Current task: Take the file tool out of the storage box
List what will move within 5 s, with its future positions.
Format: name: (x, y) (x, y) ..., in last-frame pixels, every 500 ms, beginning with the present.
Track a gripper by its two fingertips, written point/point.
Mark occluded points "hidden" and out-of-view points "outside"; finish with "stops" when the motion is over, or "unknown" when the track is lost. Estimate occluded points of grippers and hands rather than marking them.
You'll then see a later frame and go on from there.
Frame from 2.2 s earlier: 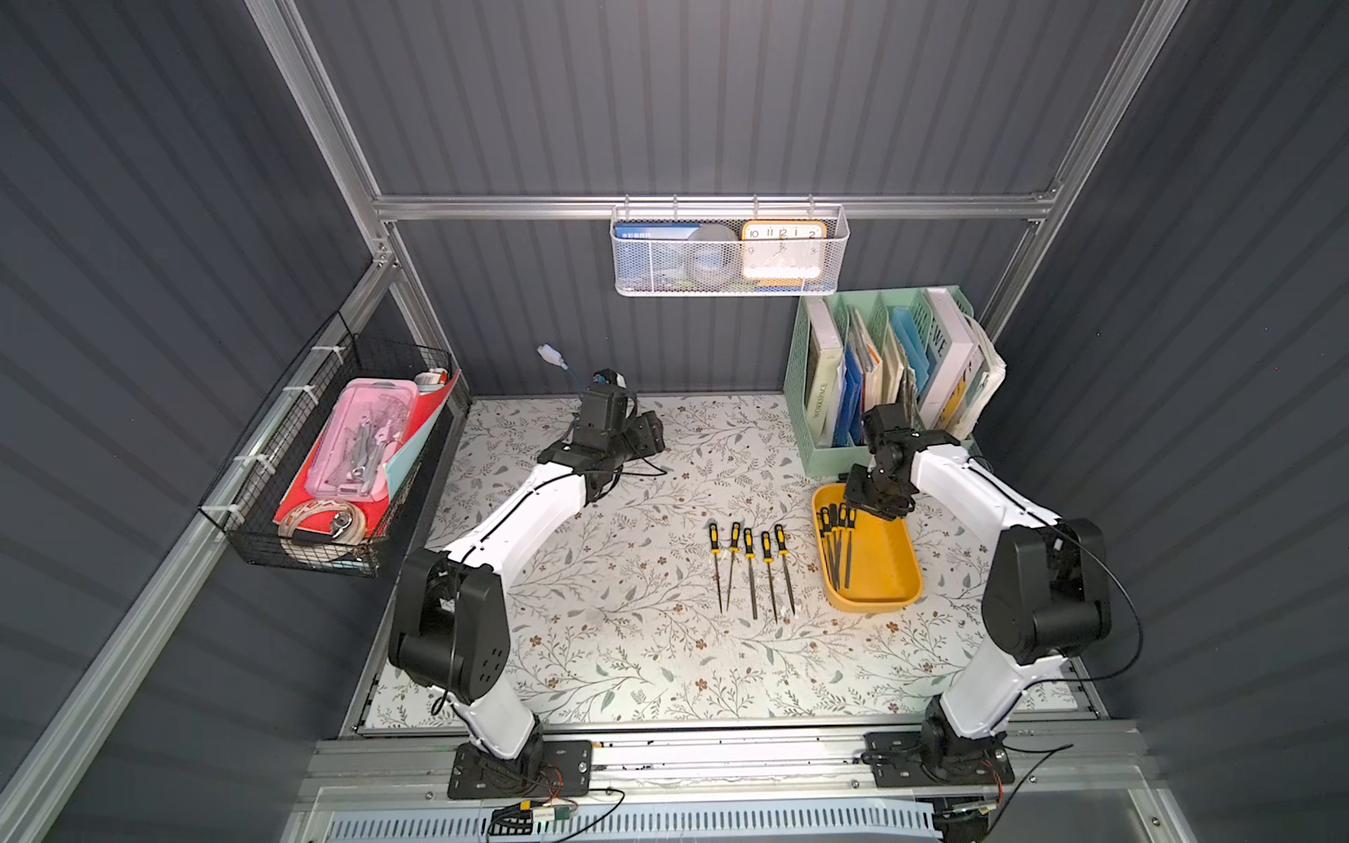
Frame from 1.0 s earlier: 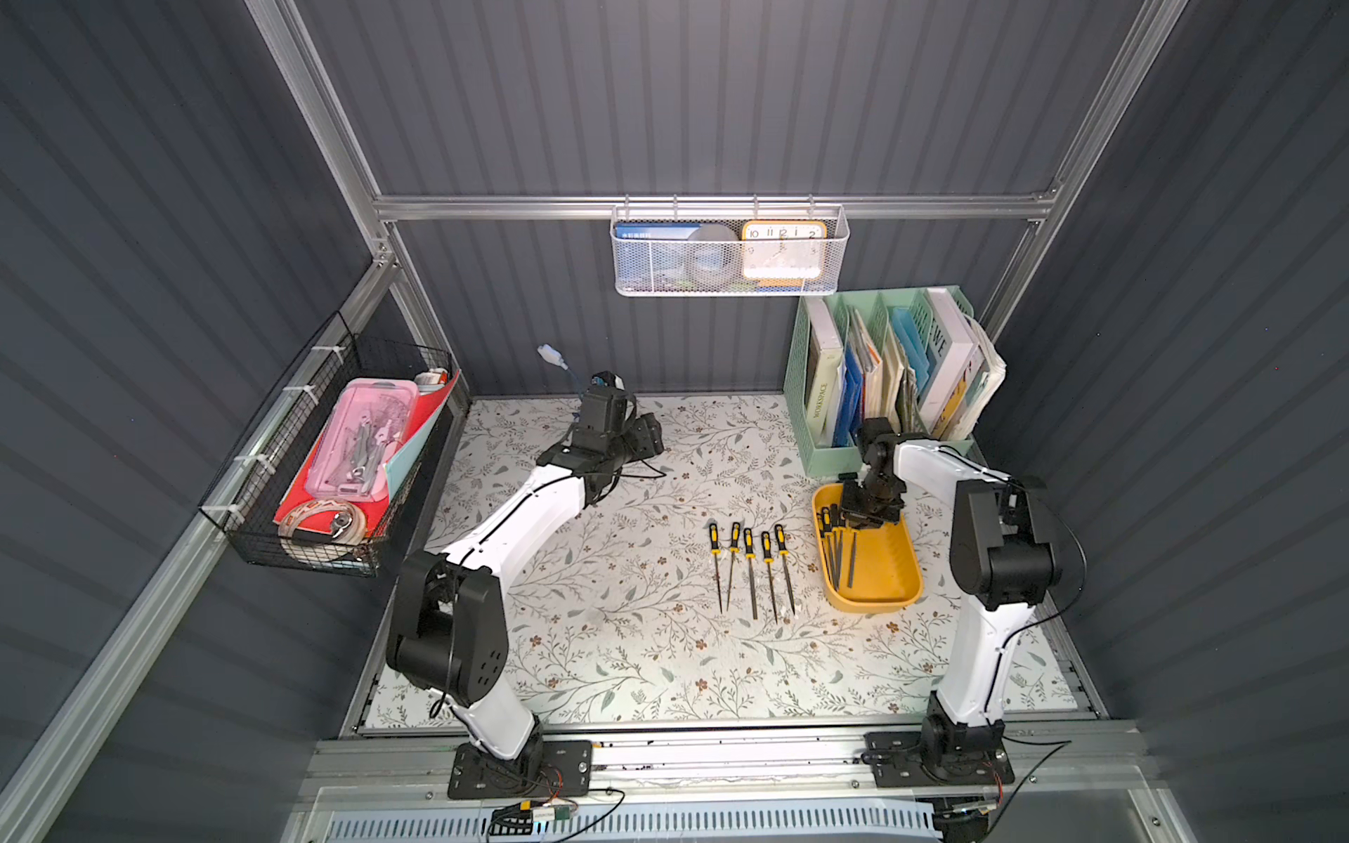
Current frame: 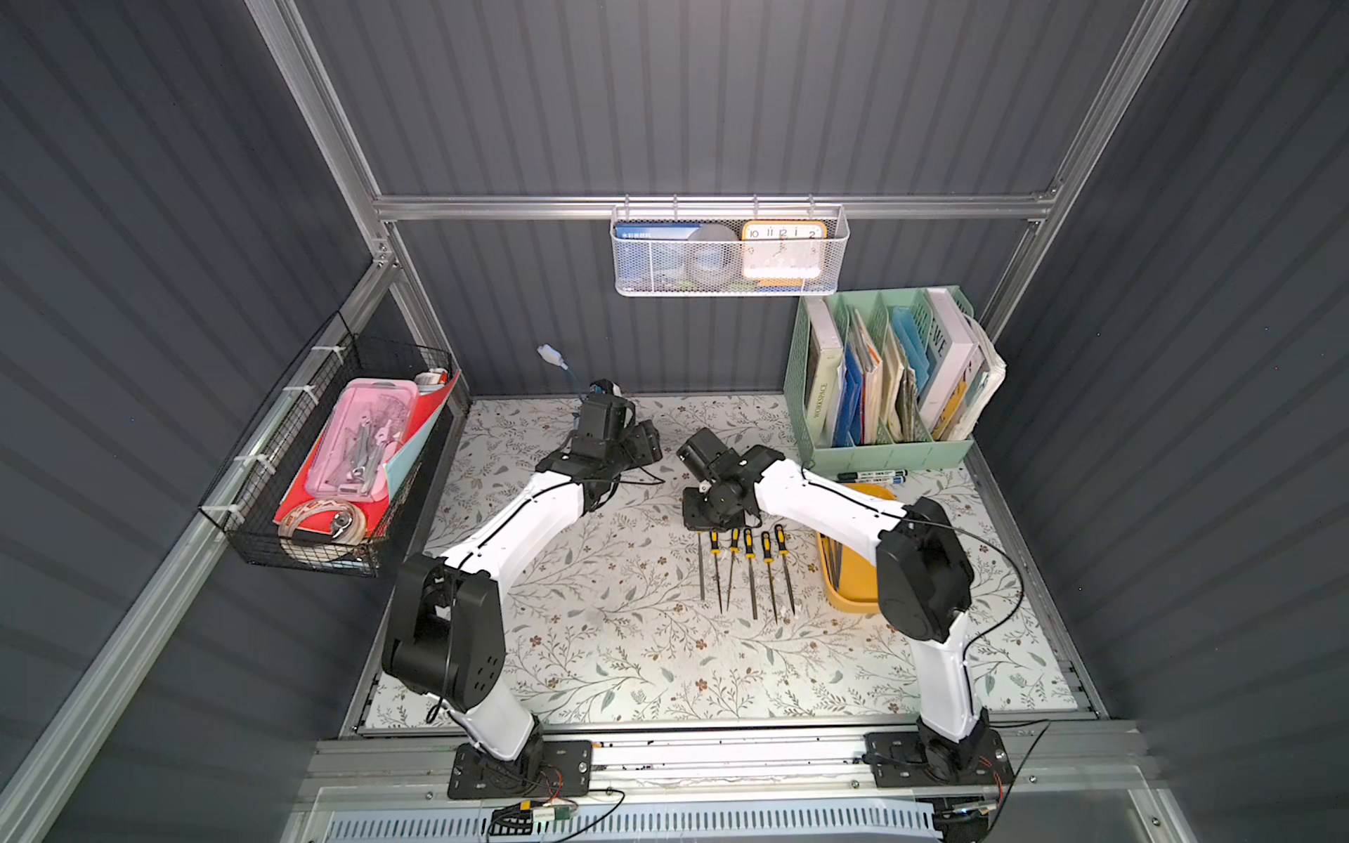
file with black and yellow handle: (839, 544) (839, 544) (839, 544) (839, 544) (839, 544) (839, 544) (842, 544) (826, 531) (744, 521) (683, 562) (685, 568)
robot's right gripper: (695, 522)/(701, 522) (696, 541)/(702, 541) (695, 545)/(705, 545) (691, 508)/(712, 509) (849, 501)/(869, 508) (842, 509)/(860, 514) (840, 524)/(854, 527) (852, 511)/(858, 513) (718, 506)/(725, 506) (681, 537)/(687, 537) (682, 544)/(688, 545)

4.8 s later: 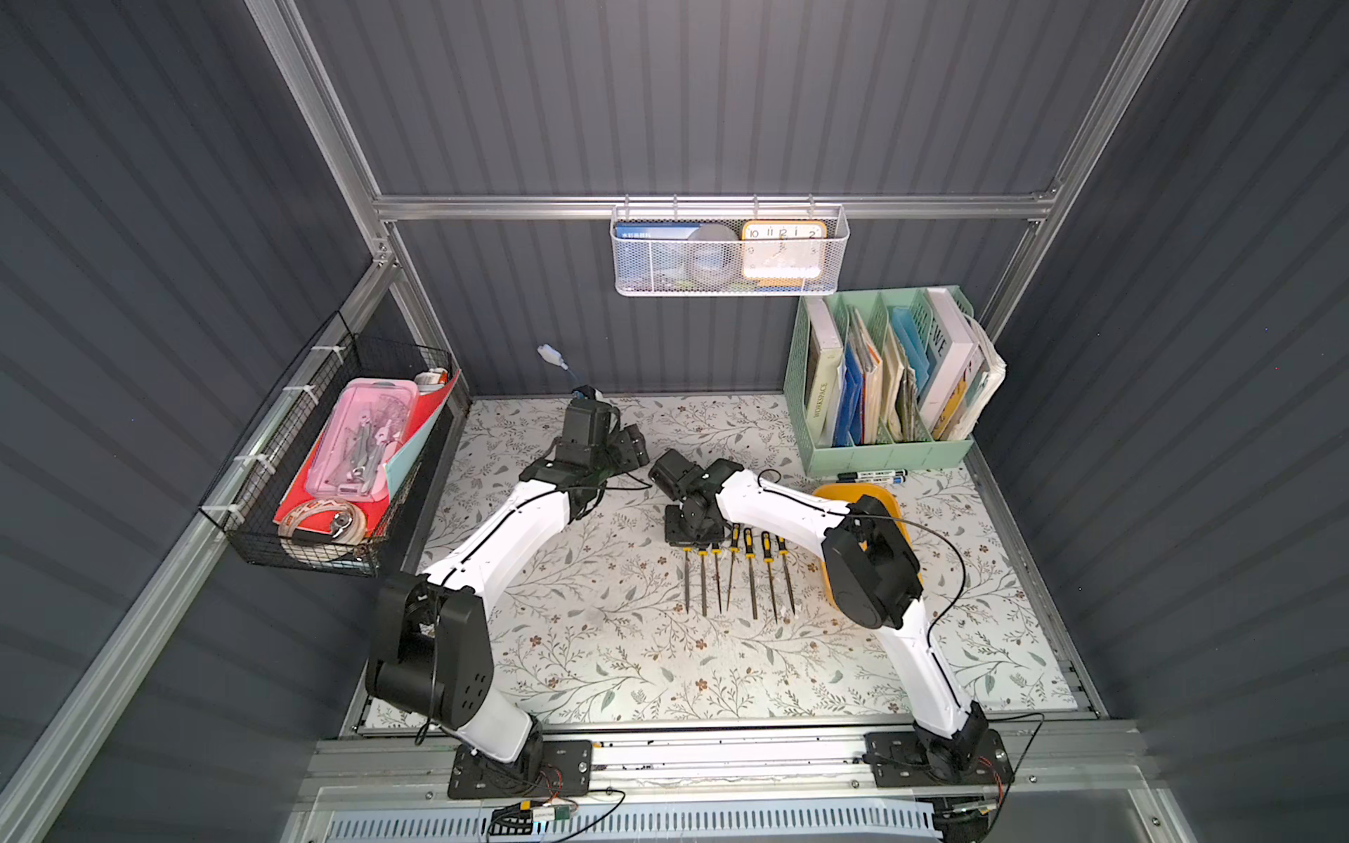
file with black and yellow handle: hidden hidden (835, 544) (835, 544) (835, 544) (835, 544) (838, 545) (812, 528) (760, 514) (668, 564) (668, 571)
robot's right gripper: (682, 540)/(688, 541) (678, 542)/(688, 542) (685, 511)/(702, 512) (830, 484)/(853, 492) (835, 515)/(853, 520) (833, 518)/(849, 522) (830, 519)/(843, 523) (837, 523)/(843, 525) (751, 499)/(758, 500) (661, 535)/(668, 536) (662, 544)/(668, 544)

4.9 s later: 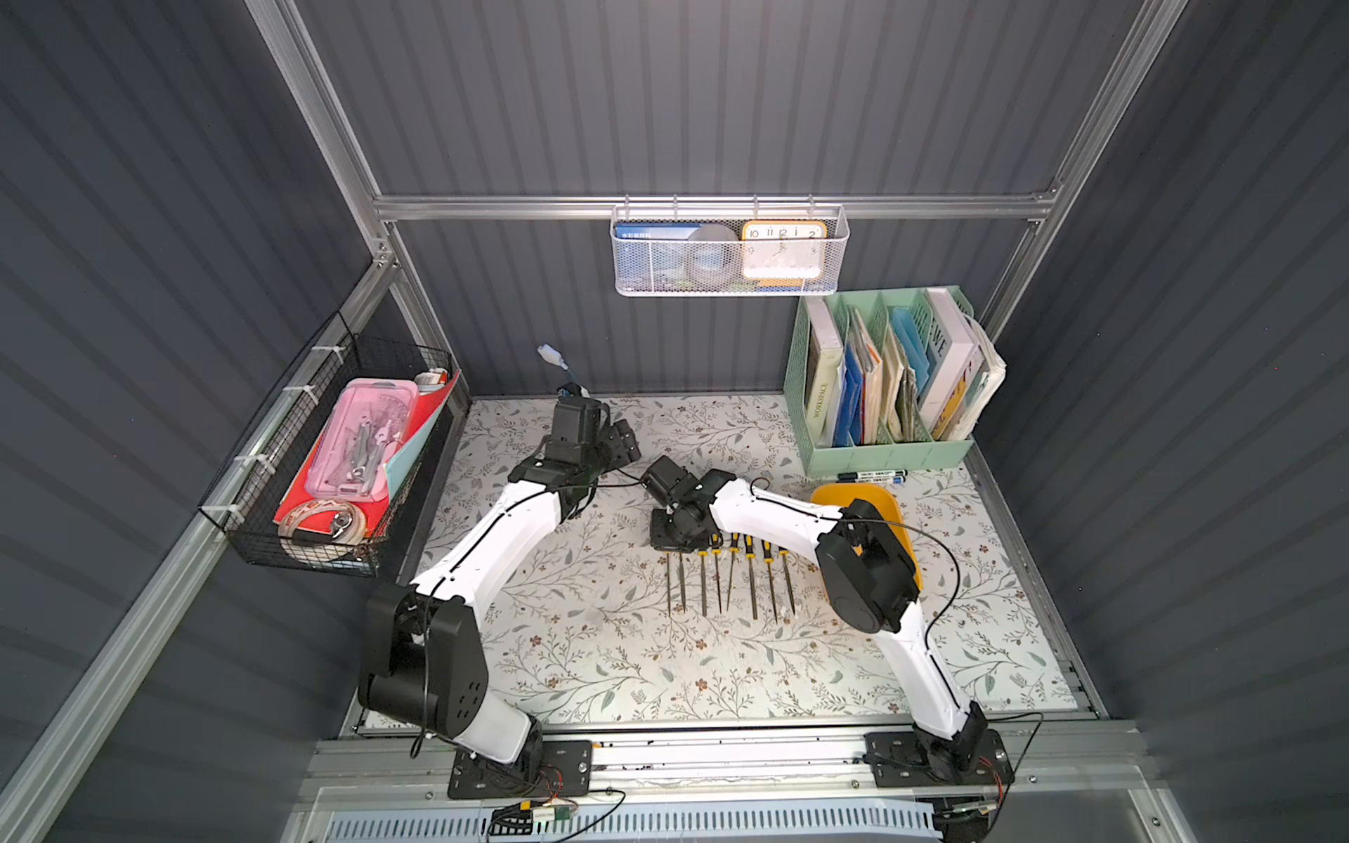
file with black and yellow handle: hidden hidden hidden (828, 544) (828, 544) (828, 544) (835, 545) (806, 493) (768, 454) (745, 451) (729, 461)
robot's left gripper: (592, 447)/(630, 432) (592, 447)/(630, 433) (586, 441)/(624, 425) (601, 430)/(643, 417) (605, 432)/(646, 419) (605, 434)/(645, 421) (605, 435)/(646, 423) (667, 431)/(694, 424) (732, 455)/(745, 454) (741, 456)/(749, 455) (745, 458)/(745, 458)
robot's right gripper: (662, 544)/(669, 544) (656, 543)/(670, 545) (669, 501)/(687, 504) (836, 463)/(856, 473) (835, 503)/(856, 511) (822, 520)/(842, 526) (833, 525)/(839, 526) (817, 444)/(822, 447) (766, 417)/(767, 420) (744, 419)/(745, 422) (739, 425)/(740, 428)

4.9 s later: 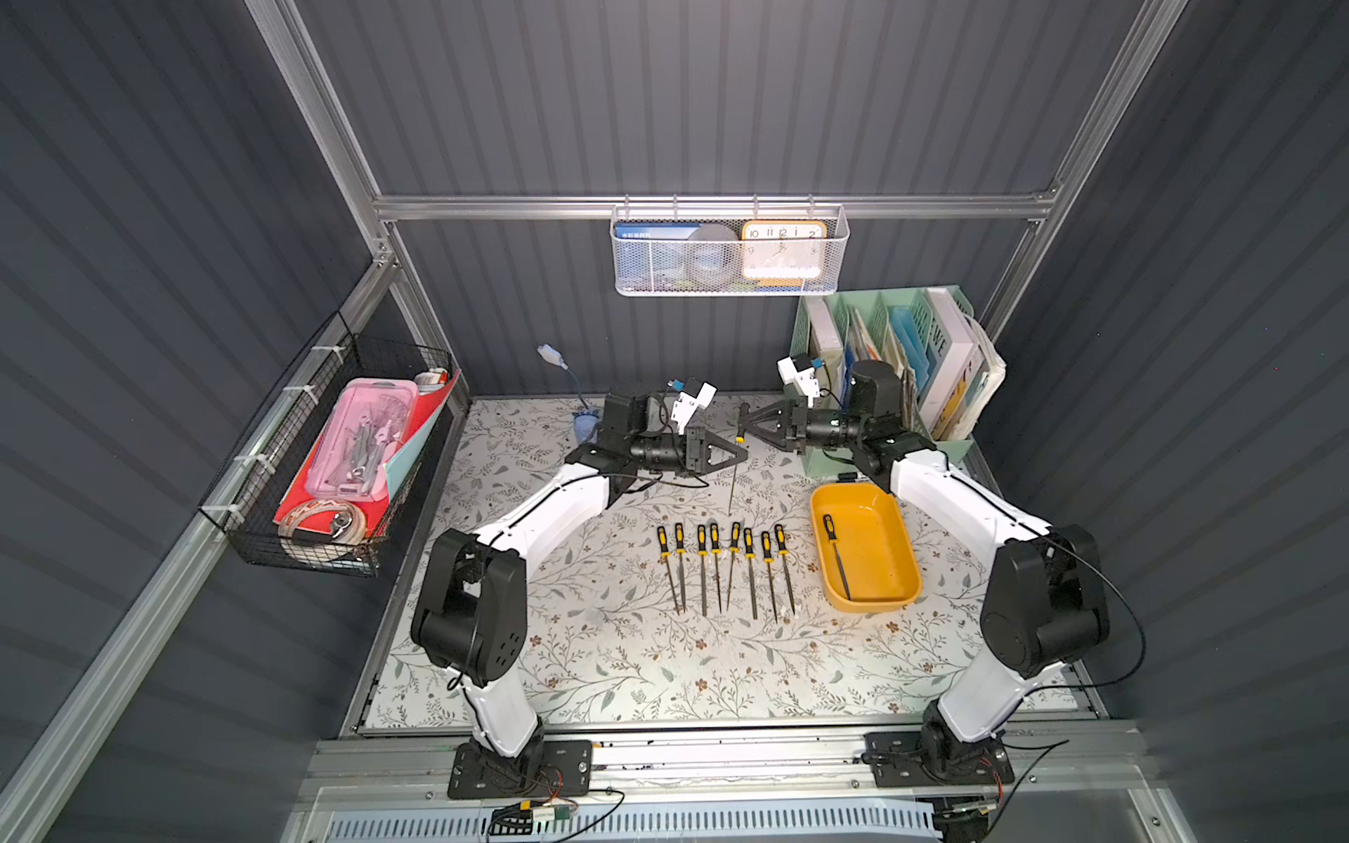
file with black and yellow handle: (738, 455) (675, 497) (631, 540) (634, 552) stops
file with black and yellow handle: (837, 554) (837, 554) (837, 554) (837, 554) (837, 554) (837, 554) (835, 552) (824, 537) (803, 505) (782, 473) (768, 456)
robot's left gripper: (745, 457)/(745, 457) (686, 475)/(687, 474) (627, 535)/(628, 535) (633, 549)/(634, 548) (635, 549)/(647, 548) (637, 519)/(659, 514) (640, 463)/(664, 455) (672, 440)/(697, 432) (742, 437)/(761, 435) (765, 455)/(773, 454) (770, 457)/(770, 457)
robot's right gripper: (739, 424)/(740, 426) (749, 442)/(766, 454) (769, 455)/(794, 467) (801, 477)/(828, 488) (824, 496)/(854, 506) (825, 521)/(854, 530) (820, 530)/(840, 534) (828, 512)/(835, 514) (811, 429)/(813, 433) (776, 417)/(775, 420) (768, 419)/(768, 422)

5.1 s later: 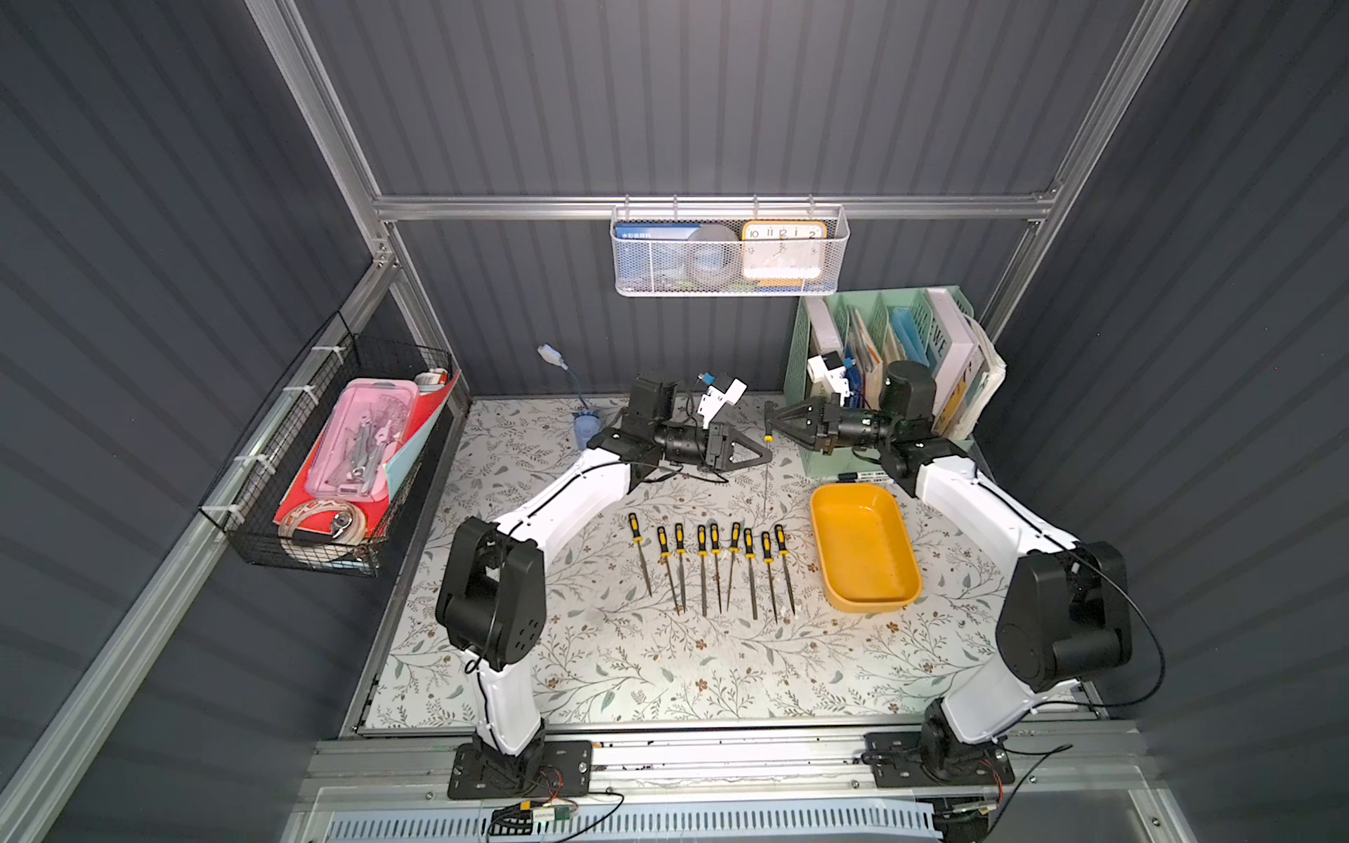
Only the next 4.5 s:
file with black and yellow handle: (767, 457) (729, 466) (652, 544) (609, 568) (604, 557) stops
robot's left gripper: (769, 458)/(769, 458) (744, 458)/(744, 457) (648, 546)/(648, 546) (605, 559)/(605, 559) (591, 552)/(609, 550) (584, 509)/(609, 504) (552, 453)/(600, 439) (486, 477)/(536, 459) stops
robot's right gripper: (767, 419)/(767, 423) (764, 428)/(775, 450) (778, 448)/(804, 469) (775, 458)/(802, 481) (775, 464)/(802, 487) (776, 465)/(804, 488) (829, 470)/(874, 482) (883, 499)/(940, 508) (875, 509)/(927, 520) (867, 497)/(917, 505)

